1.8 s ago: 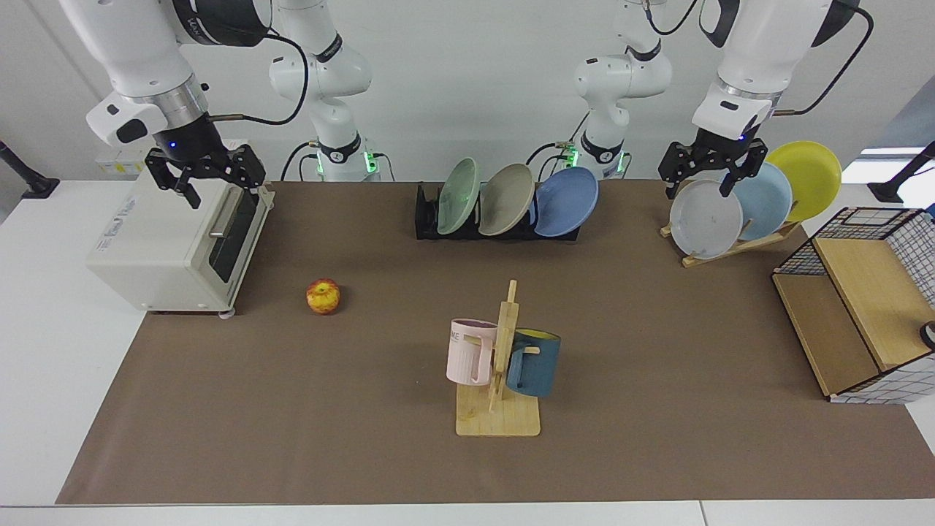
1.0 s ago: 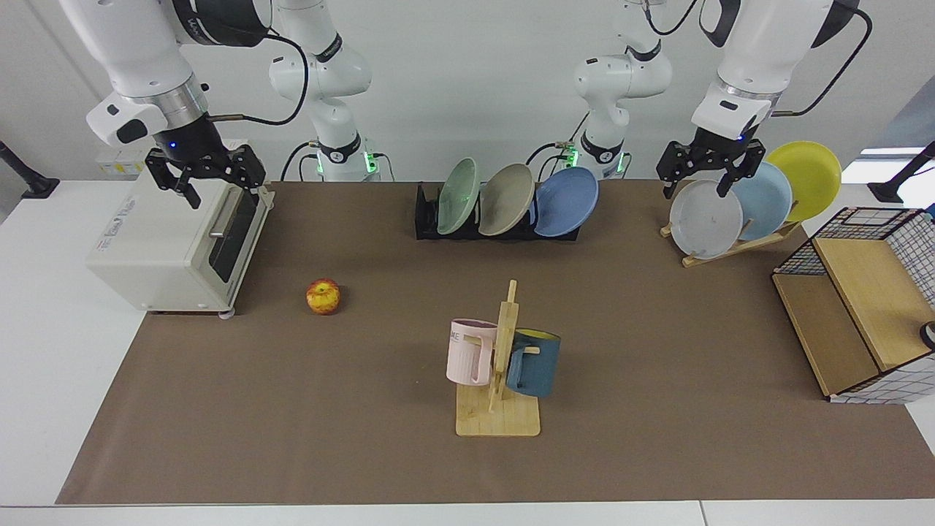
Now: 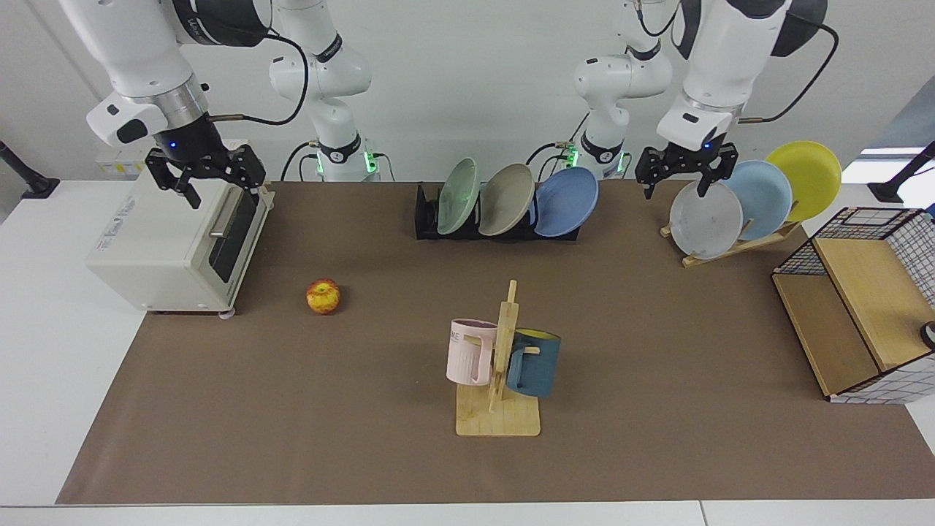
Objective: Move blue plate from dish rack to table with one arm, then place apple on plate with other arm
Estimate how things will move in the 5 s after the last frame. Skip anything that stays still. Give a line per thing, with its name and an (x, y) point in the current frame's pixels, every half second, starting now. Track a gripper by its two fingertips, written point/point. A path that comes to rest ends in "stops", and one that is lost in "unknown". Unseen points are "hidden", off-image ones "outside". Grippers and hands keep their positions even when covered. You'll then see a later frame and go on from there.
blue plate: (565, 202) (565, 202) (565, 202) (565, 202) (565, 202) (565, 203) (571, 195) (580, 196) (571, 222) (524, 259) (495, 273)
left gripper: (196, 206)/(256, 199) (196, 206)/(256, 199) (196, 206)/(256, 199) (196, 206)/(256, 199) (196, 206)/(256, 199) (209, 206)/(269, 202) (247, 237)/(302, 233) (279, 268)/(329, 265) (295, 295)/(341, 292) (302, 308)/(341, 305) (295, 300)/(330, 298)
right gripper: (647, 197)/(701, 196) (614, 195)/(663, 189) (589, 197)/(633, 186) (583, 201)/(622, 191) (584, 204)/(614, 196) (593, 200)/(601, 197) (591, 179)/(599, 177) (601, 171)/(609, 169) (606, 203)/(613, 199) (561, 247)/(568, 242) (530, 264)/(538, 260)

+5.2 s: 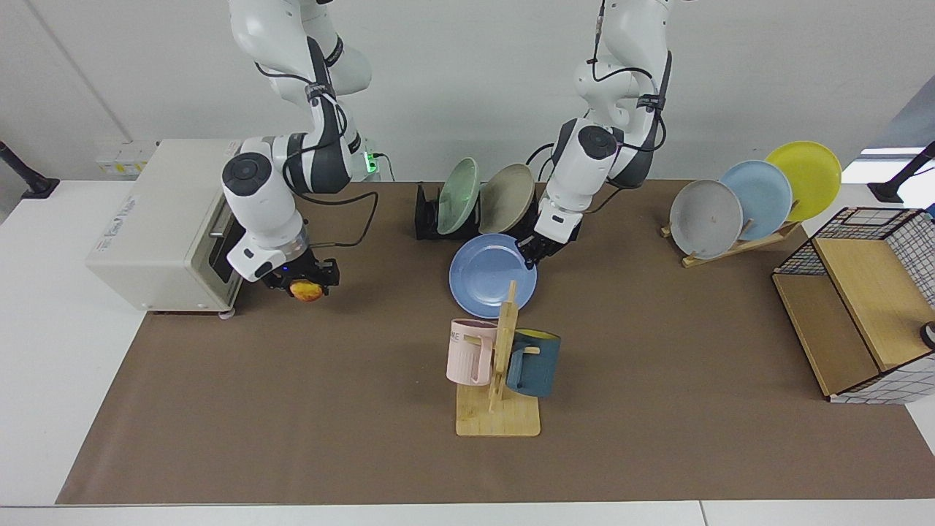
red-yellow apple: (305, 286) (276, 233) (301, 220) (380, 216) (465, 224) (491, 240) (496, 257) (500, 273) (495, 284) (481, 290) (478, 291)
left gripper: (289, 294)/(324, 292) (257, 241)/(299, 240) (283, 230)/(324, 228) (363, 224)/(401, 223) (449, 230)/(483, 232) (474, 243)/(509, 248) (478, 258)/(514, 264) (477, 260)/(517, 268) (447, 247)/(492, 251) (355, 231)/(410, 229) (250, 227)/(310, 222)
right gripper: (527, 267)/(535, 263) (529, 273)/(555, 269) (589, 253)/(630, 247) (644, 230)/(692, 224) (666, 213)/(716, 211) (666, 207)/(718, 205) (671, 196)/(725, 194) stops

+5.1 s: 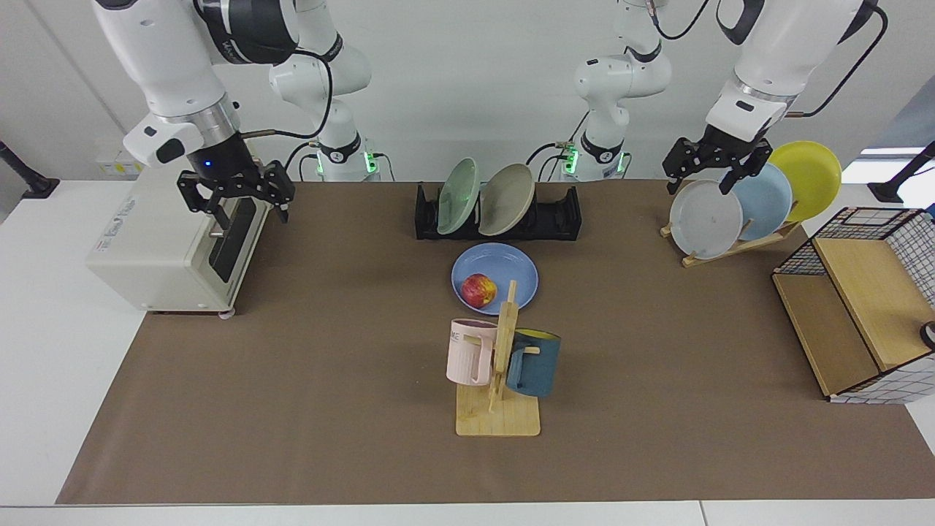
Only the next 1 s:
left gripper: (225, 226)/(285, 221) (203, 215)/(263, 209) (200, 204)/(260, 199)

